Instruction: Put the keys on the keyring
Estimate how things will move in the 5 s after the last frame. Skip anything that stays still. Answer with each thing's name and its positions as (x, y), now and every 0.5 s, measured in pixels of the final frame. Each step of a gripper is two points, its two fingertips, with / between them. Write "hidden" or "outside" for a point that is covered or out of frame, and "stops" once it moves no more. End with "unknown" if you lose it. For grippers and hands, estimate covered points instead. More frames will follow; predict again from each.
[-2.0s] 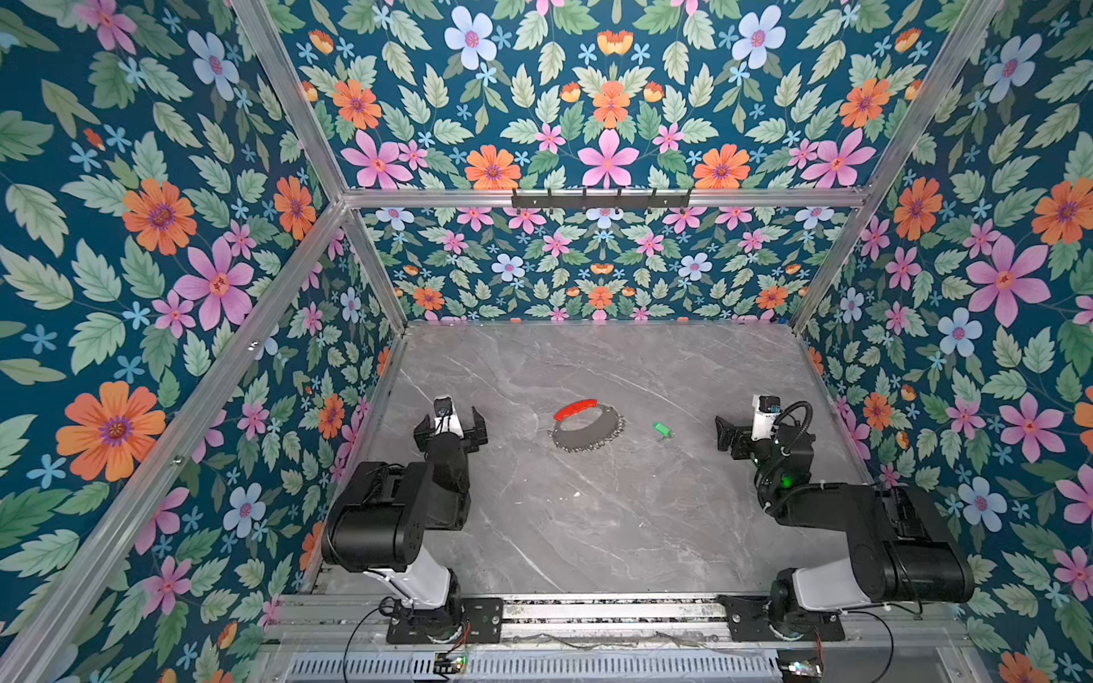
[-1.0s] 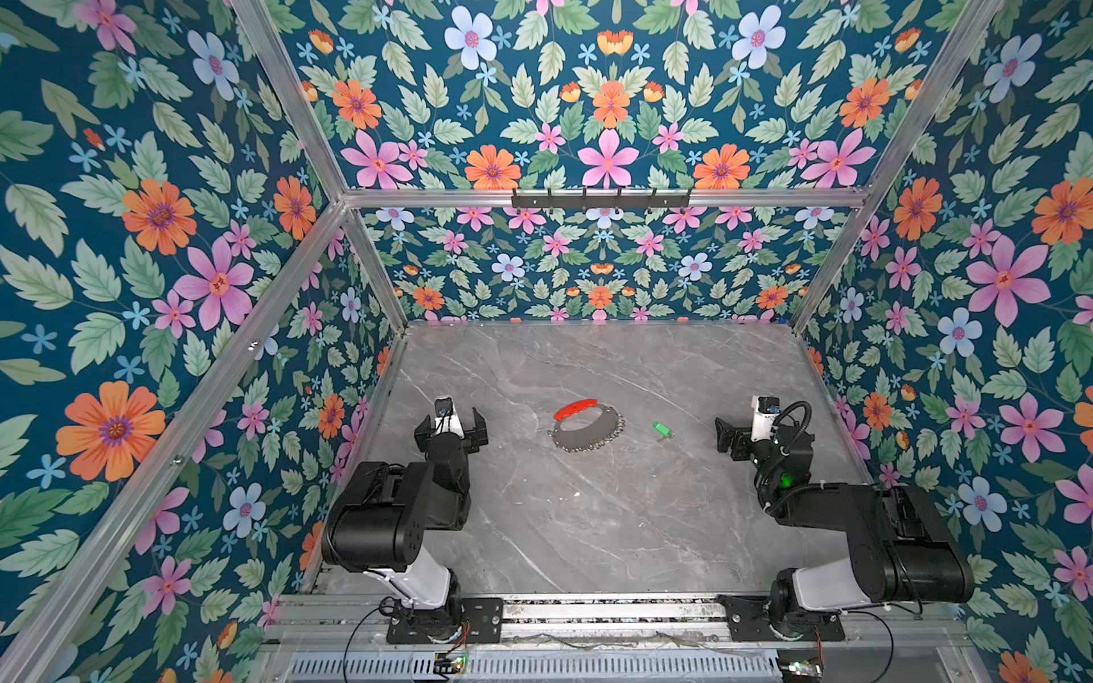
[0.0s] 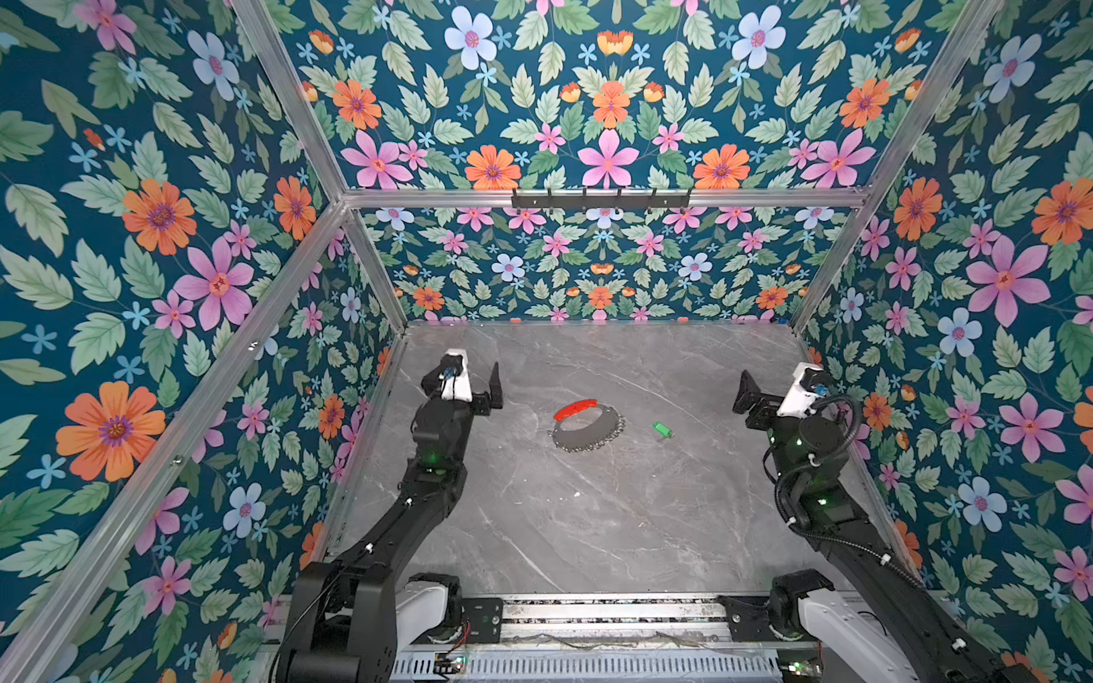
metal keyring holder with red handle: (587, 425) (587, 425) (587, 425) (587, 425) (587, 425) (587, 425) (587, 425) (587, 425) (589, 425) (611, 417) (637, 444)
robot's left gripper: (450, 363)/(495, 366) (440, 383)/(482, 369) (551, 370)/(584, 383) (602, 393)/(608, 410) (613, 407)/(613, 417) (616, 411)/(616, 421) (619, 409)/(619, 418) (617, 417)/(617, 417) (620, 406)/(620, 406) (628, 403)/(628, 403) (634, 413)/(634, 413)
robot's right gripper: (742, 375)/(788, 383) (724, 431)/(758, 450) (707, 428)/(738, 443) (703, 430)/(734, 444) (702, 428)/(732, 441) (701, 427)/(732, 440) (701, 425)/(731, 437) (702, 425)/(732, 436) (702, 425)/(733, 436) (703, 425)/(734, 437) (704, 413)/(732, 422)

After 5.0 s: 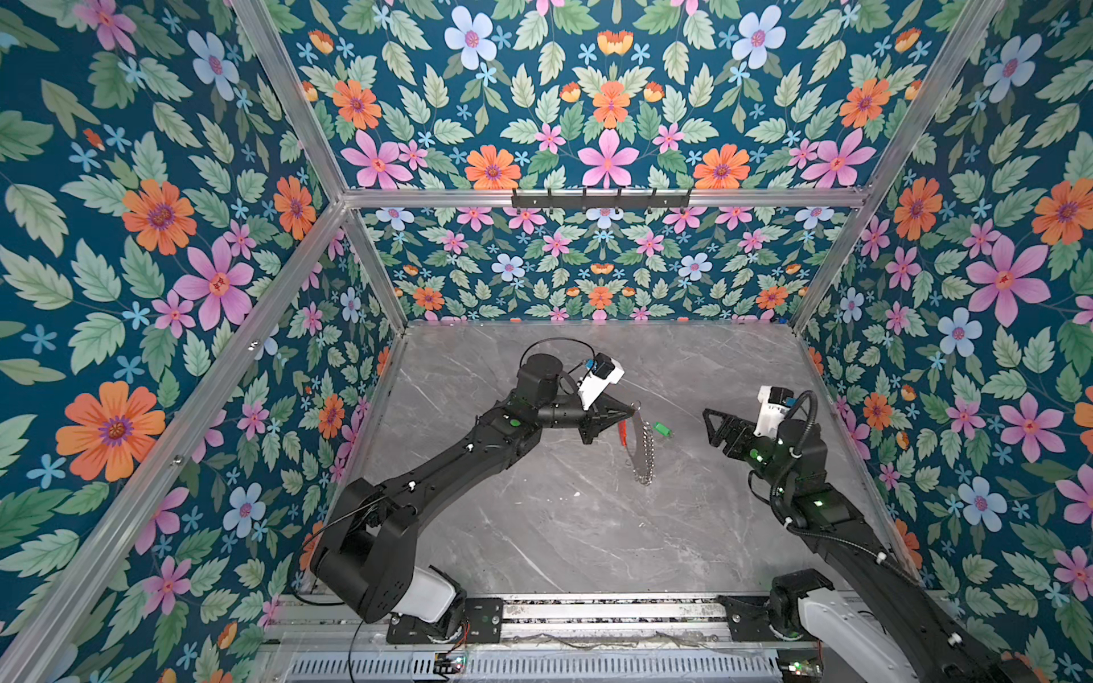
metal keyring holder with red handle: (637, 444) (610, 442) (613, 443) (610, 430) (619, 434) (610, 419) (610, 429) stops
robot's left gripper: (634, 413)/(634, 413) (612, 418)/(612, 418) stops
robot's right gripper: (704, 413)/(732, 422) (676, 417)/(683, 418) (634, 401)/(640, 398) (621, 404)/(628, 399) (617, 406)/(622, 402) stops

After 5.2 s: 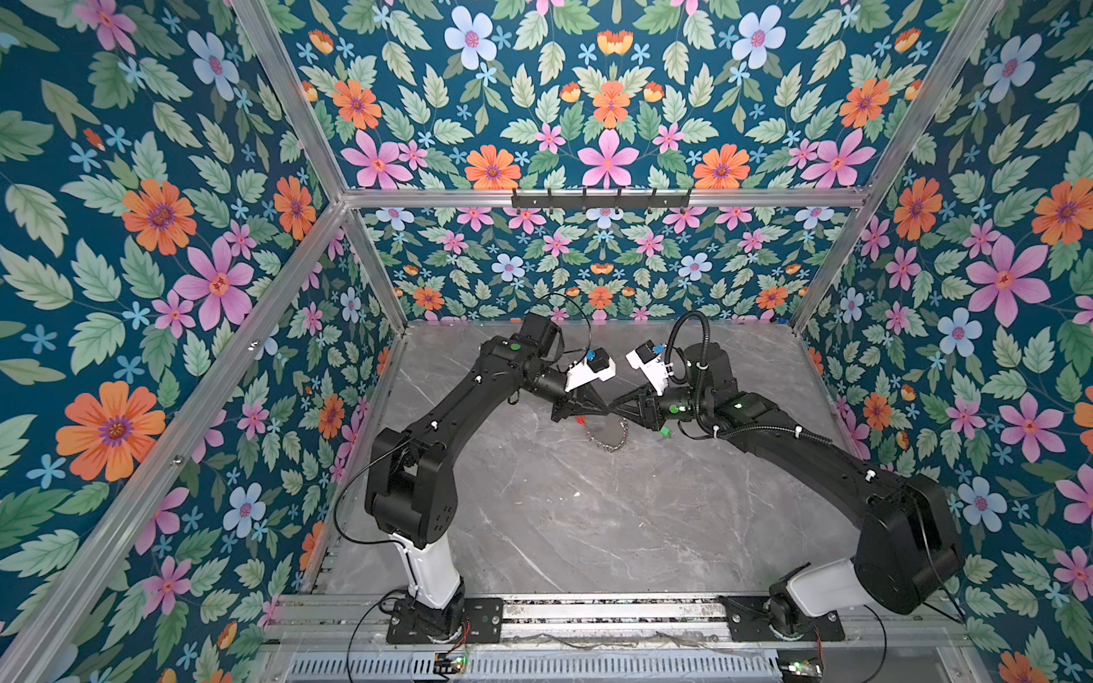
metal keyring holder with red handle: (603, 427) (604, 437) (613, 423) (623, 411) (616, 395) (614, 383) (606, 386) (607, 376) stops
robot's left gripper: (612, 412)/(612, 412) (609, 411)/(609, 411) (601, 396)/(607, 424) (538, 353)/(577, 360) (543, 368)/(577, 368) (566, 365)/(584, 365) (585, 359)/(594, 360) (593, 344)/(597, 345) stops
robot's right gripper: (609, 407)/(613, 404) (610, 411)/(610, 410) (618, 405)/(618, 405) (630, 385)/(630, 385) (624, 372)/(624, 372) (618, 358)/(618, 358) (615, 348)/(615, 348) (612, 350)/(612, 350) (612, 345)/(612, 345) (611, 339)/(611, 339) (606, 338)/(606, 338)

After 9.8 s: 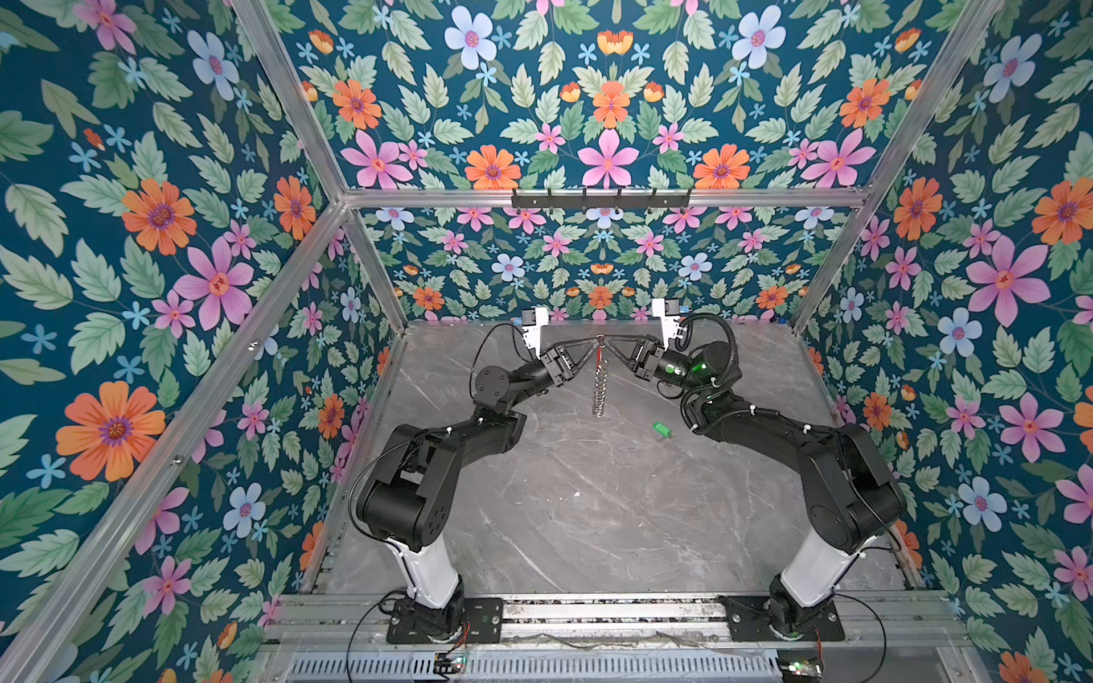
metal keyring holder with red handle: (599, 376) (596, 376) (597, 381) (600, 388) (599, 389) (601, 392) (597, 394) (599, 394) (604, 398) stops
green-capped key: (661, 429) (661, 429) (661, 429) (661, 429) (661, 429) (661, 429) (661, 429) (661, 429) (662, 423) (666, 410) (653, 394)
robot's left gripper: (597, 341)/(597, 341) (597, 341)/(597, 341) (597, 348)/(597, 348) (596, 355)/(596, 355) (596, 362)/(596, 362) (599, 362)/(599, 362) stops
robot's right gripper: (605, 338)/(605, 338) (603, 338)/(603, 338) (618, 346)/(619, 344) (667, 374)/(682, 376) (671, 403)/(688, 407) (667, 436)/(680, 439) (666, 439)/(677, 441) (669, 438)/(678, 440) (669, 436)/(673, 437) (672, 428)/(672, 428) (659, 392)/(659, 392)

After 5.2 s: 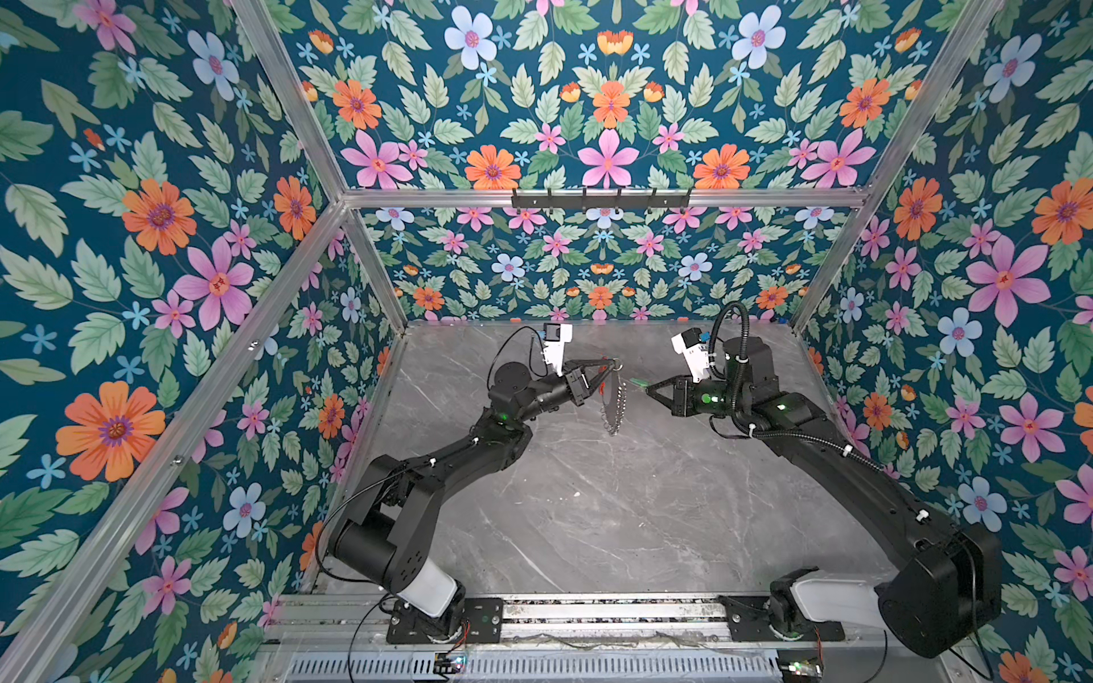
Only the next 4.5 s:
robot's right gripper: (648, 390)/(648, 390) (644, 392)/(644, 392) (661, 392)/(661, 392) (675, 441)/(676, 441) (668, 436)/(670, 436) stops

